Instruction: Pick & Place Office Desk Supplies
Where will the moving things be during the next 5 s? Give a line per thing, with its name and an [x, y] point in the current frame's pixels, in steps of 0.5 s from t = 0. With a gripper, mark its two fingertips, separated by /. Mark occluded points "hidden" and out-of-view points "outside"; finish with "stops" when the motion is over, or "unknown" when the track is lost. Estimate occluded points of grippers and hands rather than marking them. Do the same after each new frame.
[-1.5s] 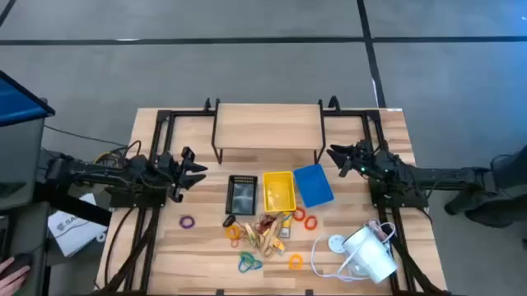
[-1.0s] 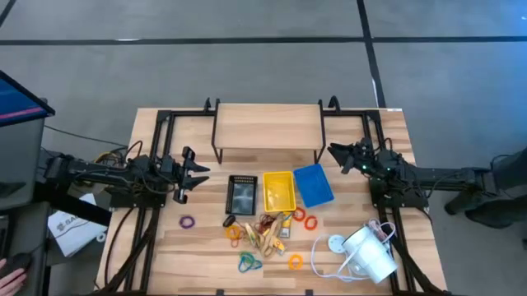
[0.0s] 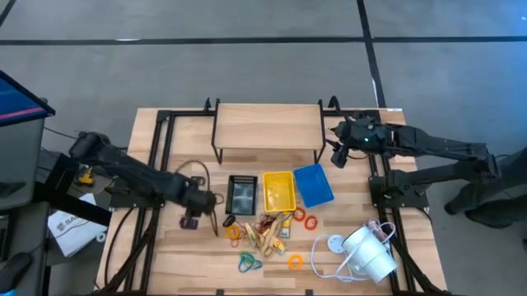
purple coil hair tie: [187, 222] hidden hidden hidden [225, 199] hidden hidden [245, 201] stops
blue plastic basket: [313, 185] [313, 185] [313, 185] [313, 185] [313, 185] [313, 185] [313, 185] [312, 184] [320, 187] stops
robot's left gripper: [198, 204]/[197, 210] [191, 211]/[191, 218] [185, 217]/[184, 223] [186, 218]/[186, 219] [231, 189]/[231, 189] [241, 191]/[241, 196] [238, 172]/[238, 185] [233, 192]/[231, 203] [231, 211]/[228, 221] [227, 211]/[224, 221] [226, 210]/[223, 220]
robot's right gripper: [325, 139]/[330, 130] [328, 143]/[333, 134] [327, 145]/[332, 135] [327, 144]/[332, 136] [322, 145]/[329, 137] [323, 152]/[329, 143] [306, 179]/[310, 170] [299, 210]/[302, 200] [303, 221]/[307, 212] [298, 223]/[303, 214] [298, 211]/[302, 202]

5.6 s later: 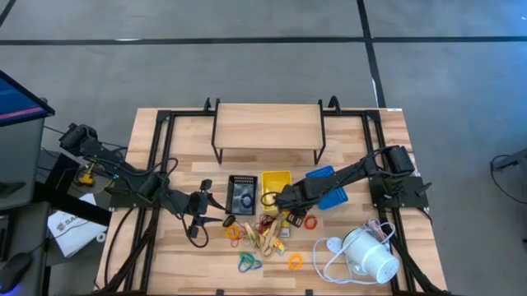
red coil hair tie: hidden hidden [263, 186] [261, 184] [256, 180] [252, 176] [250, 176] [242, 182] [246, 193] stops
blue plastic basket: [327, 187] [346, 179] stops
robot's left gripper: [226, 210]/[223, 220] [227, 207]/[225, 217] [234, 183]/[236, 194] [243, 169]/[244, 180] [252, 174]/[252, 184] [255, 171]/[254, 180] [254, 178]/[254, 178] [241, 183]/[242, 187] [238, 180]/[236, 195] [219, 175]/[217, 189] [226, 181]/[224, 194]
robot's right gripper: [301, 207]/[304, 201] [312, 189]/[312, 189] [275, 184]/[275, 184] [256, 178]/[256, 178] [253, 170]/[253, 170] [253, 172]/[253, 172] [250, 171]/[252, 160] [269, 163]/[274, 151] [288, 187]/[293, 175] [310, 204]/[314, 193] [305, 226]/[309, 215]

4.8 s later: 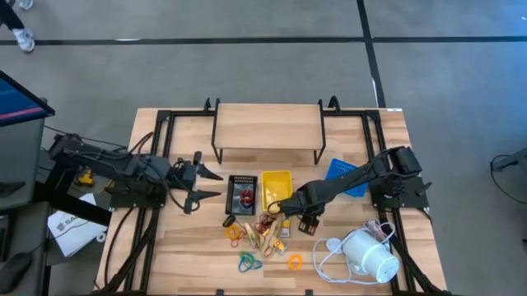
red coil hair tie: [310, 223] [312, 223] [314, 224] [316, 224] hidden hidden hidden [263, 172] [259, 170] [253, 172] [245, 177]
robot's left gripper: [224, 180]/[222, 193] [226, 184]/[224, 197] [226, 184]/[224, 197] [226, 184]/[224, 197] [226, 184]/[224, 197] [227, 183]/[224, 197] [230, 170]/[230, 182] [241, 164]/[239, 174] [256, 165]/[255, 176] [261, 166]/[261, 168] [254, 174]/[254, 174]
robot's right gripper: [312, 220]/[316, 209] [306, 221]/[310, 210] [312, 220]/[315, 209] [314, 219]/[318, 208] [317, 221]/[320, 211] [306, 197]/[306, 197] [286, 170]/[286, 170] [267, 167]/[267, 167] [260, 164]/[260, 164] [258, 170]/[258, 169] [270, 164]/[274, 154]

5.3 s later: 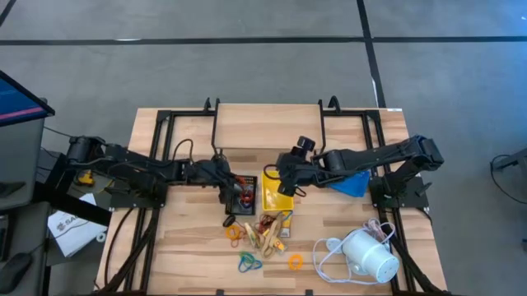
red coil hair tie: [240, 181] [241, 187] [242, 192] stops
orange coil hair tie: [296, 262] [296, 262] [296, 262] [296, 262] hidden [296, 262] [296, 262] hidden hidden hidden [247, 187]
robot's left gripper: [241, 179]/[241, 181] [243, 183]/[240, 196] [218, 188]/[214, 200] [219, 213]/[214, 225] [216, 217]/[211, 229] [216, 216]/[211, 229] [216, 216]/[211, 229] [216, 216]/[211, 229] [223, 203]/[221, 215] [233, 183]/[231, 191] [247, 187]/[243, 197]
robot's right gripper: [280, 165]/[284, 154] [281, 195]/[285, 183] [286, 244]/[289, 232] [294, 259]/[297, 247] [293, 260]/[297, 248] [296, 257]/[299, 245] [299, 257]/[303, 247] [302, 252]/[303, 249] [292, 233]/[292, 233] [259, 187]/[259, 187] [251, 177]/[251, 177]

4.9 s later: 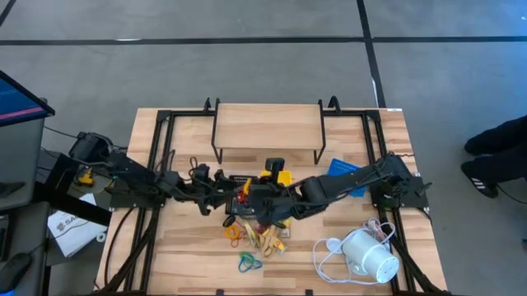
red coil hair tie: [246, 196] hidden hidden [246, 196] [246, 196] [244, 193] [244, 186] [249, 183] stops
red coil hair tie: [242, 196] [242, 196] [242, 196] [242, 196] [242, 196] [241, 193] [241, 186] [244, 183] stops
orange coil hair tie: [247, 187] [245, 186] [242, 186] [242, 184] [242, 190] [240, 196] [240, 194] stops
robot's left gripper: [243, 185]/[239, 195] [251, 182]/[249, 192] [252, 186]/[252, 187] [246, 181]/[247, 182] [243, 182]/[247, 193] [230, 205]/[230, 217] [230, 215]/[233, 223] [231, 221]/[234, 229] [233, 231]/[238, 238] [231, 228]/[236, 236] [232, 229]/[234, 232]
robot's right gripper: [252, 178]/[252, 178] [249, 183]/[249, 183] [245, 187]/[247, 181] [271, 183]/[274, 175] [273, 190]/[277, 180] [274, 210]/[275, 200] [275, 202]/[275, 193] [276, 201]/[276, 192] [280, 196]/[281, 186] stops

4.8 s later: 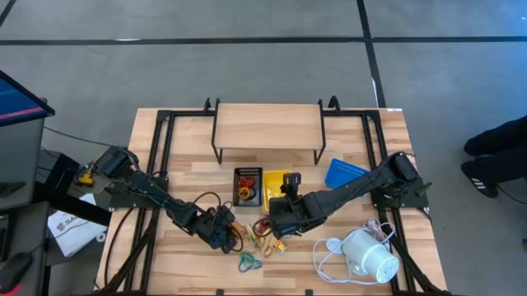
orange coil hair tie: [236, 231] [238, 226] [243, 216] [247, 205] [251, 197] stops
green elastic band: [246, 258] [246, 258] [246, 258] [246, 258] [246, 258] [246, 258] [246, 258] [247, 259] [247, 260] [249, 257] [251, 238]
robot's left gripper: [230, 228]/[235, 234] [239, 231]/[239, 231] [247, 190]/[248, 190] [251, 191]/[253, 195] [251, 201]/[252, 211] [242, 237]/[243, 246] [239, 255]/[236, 264] [243, 249]/[240, 258] [245, 249]/[242, 258] [244, 254]/[244, 255] [246, 234]/[246, 234]
robot's right gripper: [281, 196]/[281, 187] [281, 189]/[283, 180] [284, 183]/[286, 174] [287, 181]/[289, 172] [281, 199]/[283, 189] [283, 222]/[284, 212] [283, 232]/[284, 222] [283, 232]/[283, 222] [283, 232]/[284, 221] [284, 231]/[285, 221] [288, 217]/[290, 207]

